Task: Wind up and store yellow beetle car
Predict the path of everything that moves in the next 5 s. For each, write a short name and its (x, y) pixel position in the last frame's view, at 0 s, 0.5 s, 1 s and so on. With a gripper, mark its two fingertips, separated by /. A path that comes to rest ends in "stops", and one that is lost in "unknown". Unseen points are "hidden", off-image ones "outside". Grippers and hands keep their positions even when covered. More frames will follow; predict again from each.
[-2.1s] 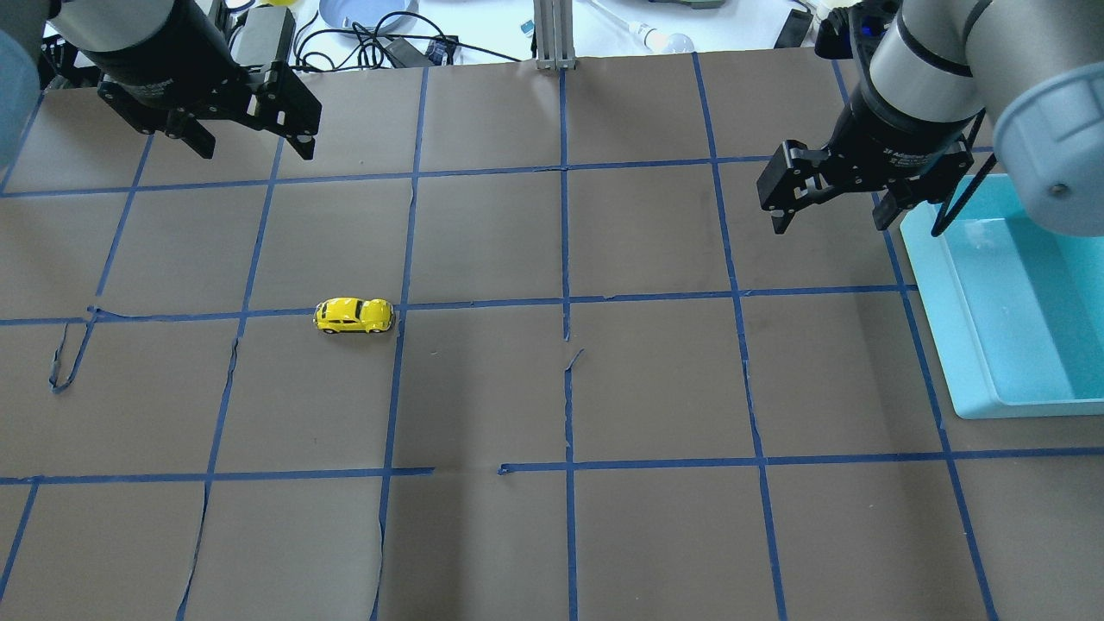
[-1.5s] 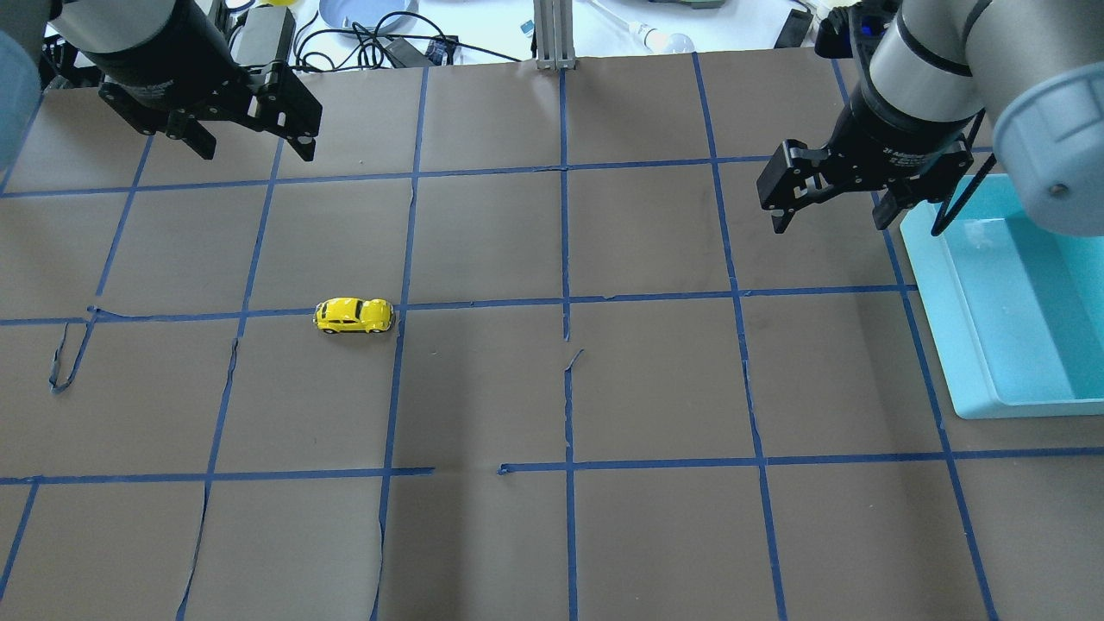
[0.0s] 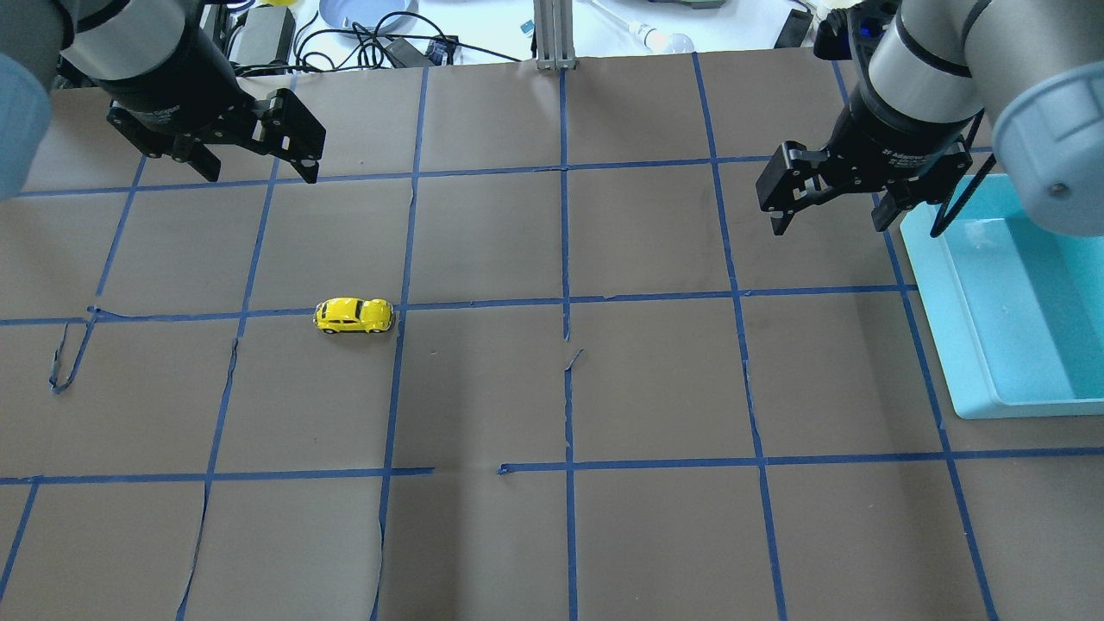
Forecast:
robot's left gripper: (220, 175)/(310, 175) (217, 170)/(308, 170) (219, 173)/(309, 173) (221, 175)/(311, 175) (235, 194)/(318, 206) (266, 252)/(316, 290) (309, 263)/(323, 315) (322, 265)/(321, 320) (337, 274)/(334, 326) (345, 280)/(342, 329) (348, 289)/(345, 336)

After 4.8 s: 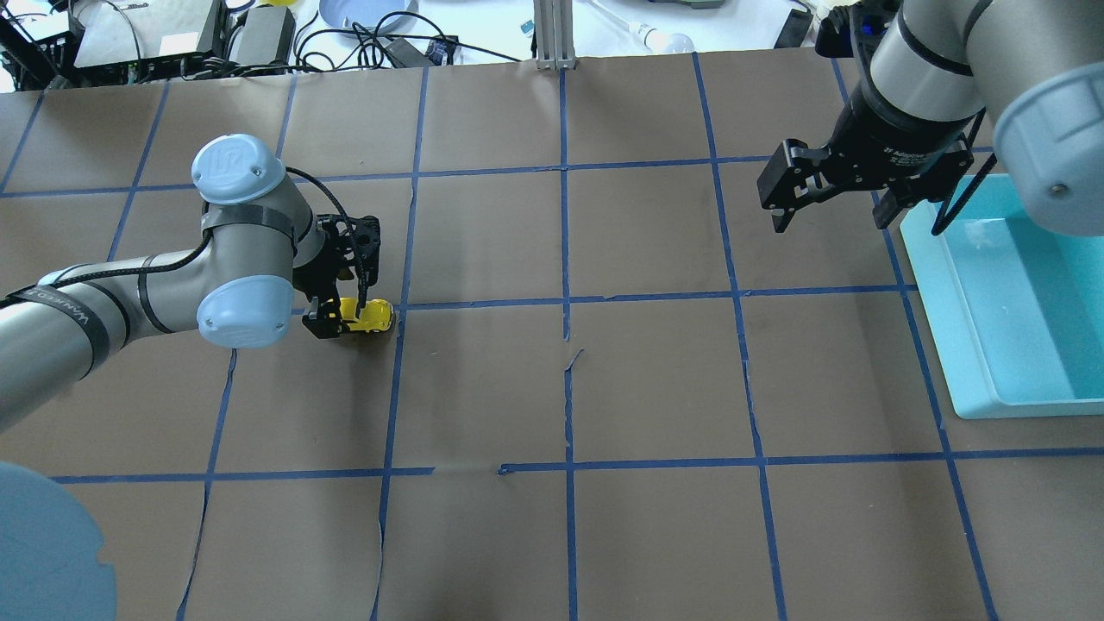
yellow toy beetle car: (354, 316) (354, 316) (347, 316) (340, 316) (321, 316) (287, 318) (271, 319) (256, 321) (371, 314) (492, 308) (613, 301)
robot's left gripper: (347, 288)/(344, 336) (347, 294)/(345, 331) (346, 295)/(344, 327) (343, 300)/(342, 325) (320, 301)/(318, 326) (280, 304)/(278, 328) (254, 309)/(251, 333) (245, 308)/(242, 332) (238, 293)/(235, 335) (235, 280)/(233, 332) (269, 232)/(280, 283)

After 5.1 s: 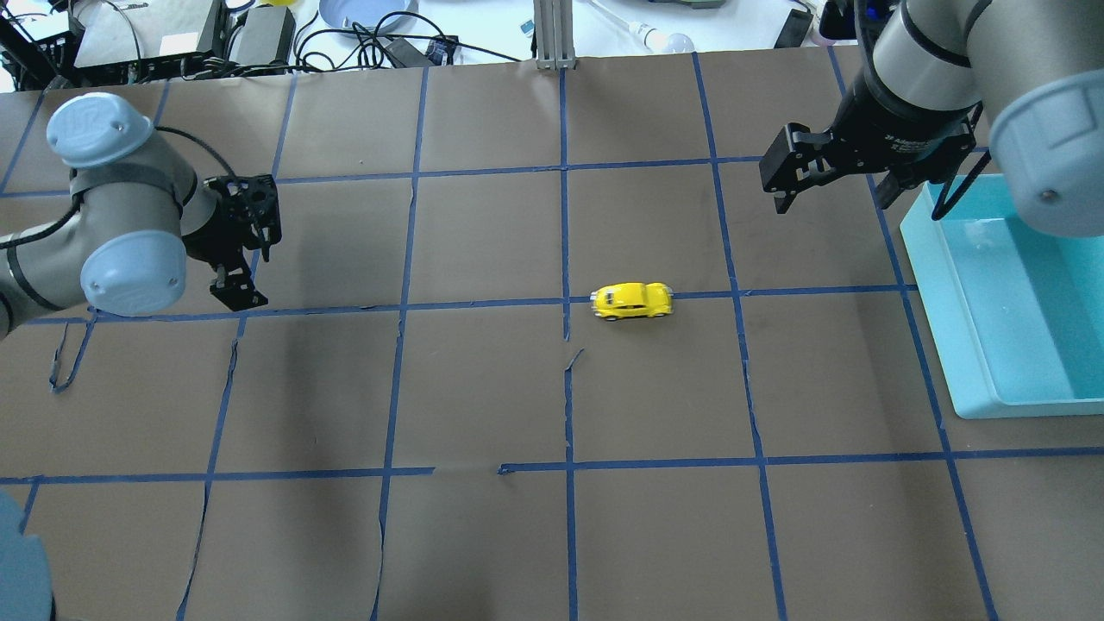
yellow toy beetle car: (631, 300) (708, 295) (784, 289) (860, 283) (868, 283) (868, 283) (868, 283) (868, 283) (866, 282) (860, 263) (880, 221)
robot's left gripper: (275, 224)/(290, 274) (309, 200)/(356, 237) (274, 180)/(354, 197) (220, 168)/(312, 170) (201, 174)/(295, 172) stops
robot's right gripper: (783, 203)/(876, 199) (802, 201)/(897, 193) (816, 201)/(904, 184) (826, 230)/(882, 183) (845, 266)/(870, 214) (875, 276)/(886, 224) (871, 285)/(881, 235) (872, 296)/(882, 248) (870, 298)/(878, 260) (867, 281)/(872, 257) (879, 230)/(885, 203)

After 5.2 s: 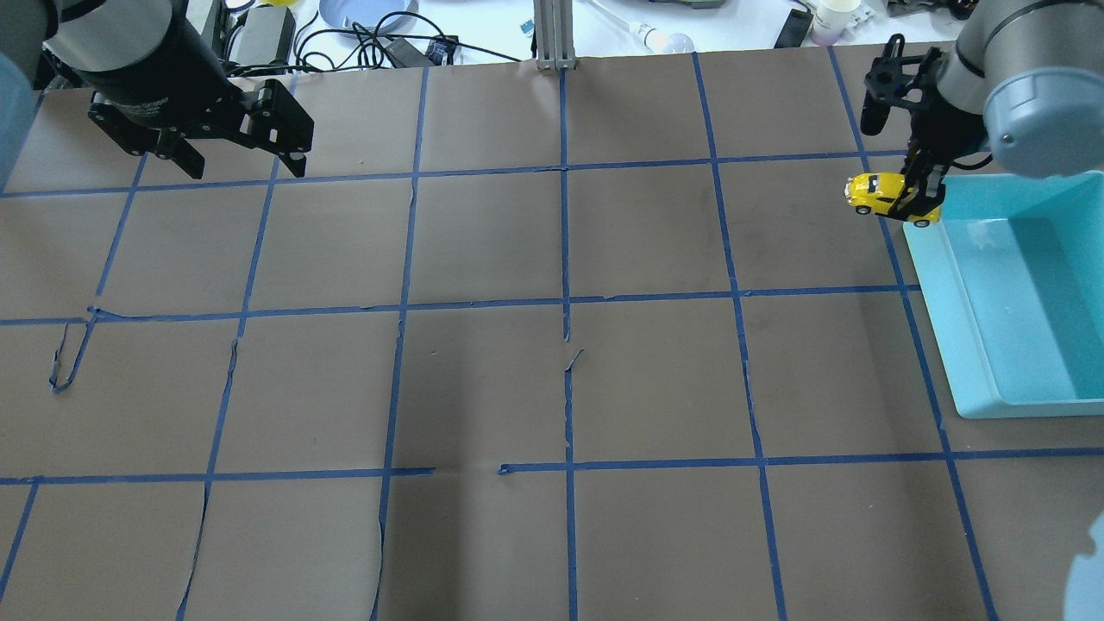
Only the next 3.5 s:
yellow toy beetle car: (894, 198) (982, 205) (1040, 276) (1026, 295) (1009, 298) stops
robot's right gripper: (910, 208)/(915, 180) (1033, 228)/(1029, 200) (1054, 289)/(1049, 262) (1041, 308)/(1036, 282) (1066, 277)/(1077, 220) (1064, 191)/outside (986, 162)/(1083, 163) (857, 180)/(955, 193)

